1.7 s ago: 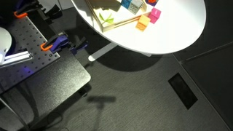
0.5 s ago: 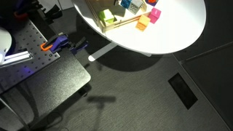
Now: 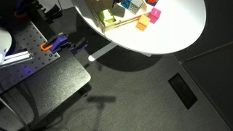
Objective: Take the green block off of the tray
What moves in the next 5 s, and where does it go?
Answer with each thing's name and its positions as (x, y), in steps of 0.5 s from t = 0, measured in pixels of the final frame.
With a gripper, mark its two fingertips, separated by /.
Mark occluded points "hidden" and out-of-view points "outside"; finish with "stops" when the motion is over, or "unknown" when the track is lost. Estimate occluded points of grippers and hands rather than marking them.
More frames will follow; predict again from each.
green block: (107, 17) (107, 17) (107, 17) (107, 17) (106, 16) (104, 13) (107, 11) (114, 9) (121, 12) (126, 17) (128, 20)
black robot gripper: (113, 8)/(104, 0) (113, 14)/(103, 1) (112, 18)/(103, 4) (111, 21)/(102, 7) (109, 21)/(101, 8) (107, 18)/(102, 9) (110, 16)/(105, 7) (117, 13)/(112, 5) (124, 16)/(119, 7) (129, 21)/(124, 12) (130, 25)/(126, 15)

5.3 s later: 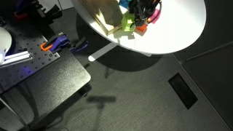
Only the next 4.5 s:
green block: (129, 22) (131, 25) (133, 27) (134, 32) stops
black robot gripper: (131, 27)/(127, 17) (133, 29)/(129, 19) (134, 32)/(131, 22) (135, 36)/(131, 22) (131, 34)/(127, 19) (131, 24)/(126, 9) (129, 13)/(124, 2) (124, 4)/(118, 0) outside outside

